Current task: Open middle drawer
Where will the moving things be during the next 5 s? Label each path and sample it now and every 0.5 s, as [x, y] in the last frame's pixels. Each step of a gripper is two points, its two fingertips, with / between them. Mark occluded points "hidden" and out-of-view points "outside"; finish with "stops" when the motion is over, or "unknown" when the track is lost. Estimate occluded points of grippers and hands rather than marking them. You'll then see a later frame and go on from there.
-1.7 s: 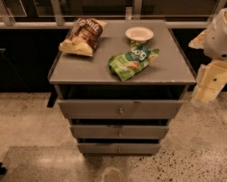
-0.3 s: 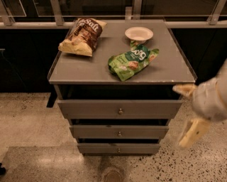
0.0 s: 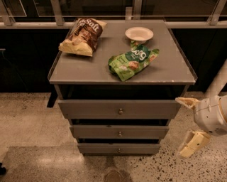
robot gripper: [176, 99]/[180, 156] [179, 102]/[177, 158] [181, 111]/[174, 160] [183, 123]/[171, 164] [185, 134]/[168, 167] [176, 144]/[171, 156] [173, 147]/[172, 151] [170, 145]/[170, 147] [166, 141]/[165, 142] [164, 138]/[164, 140] [164, 134]/[163, 136]

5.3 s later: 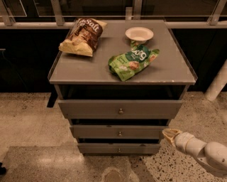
gray drawer with brass knob: [120, 129] [120, 129] [120, 129] [119, 130] [119, 131] [119, 131] [119, 132] [119, 133] [119, 134] stops
robot gripper: [163, 130]/[162, 132] [158, 127]/[157, 129] [153, 124]/[152, 125] [149, 122]/[148, 123] [146, 121]/[145, 123] [146, 121]/[145, 123] [145, 122]/[145, 123] [146, 123]/[145, 125] [147, 127]/[146, 129] stops

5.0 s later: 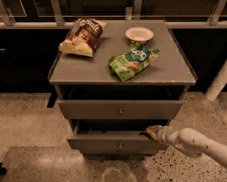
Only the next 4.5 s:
gray drawer with brass knob: [119, 135] [119, 135] [119, 136] [119, 137] [119, 139] [119, 142] stops
robot gripper: [147, 128]/[146, 129] [147, 127]/[147, 129] [148, 129]/[147, 131] [148, 132]/[147, 134] [148, 136]/[147, 138] [148, 139]/[148, 141] [149, 144]/[149, 146] [151, 145]/[150, 147] [153, 142]/[152, 144] [154, 140]/[153, 142]

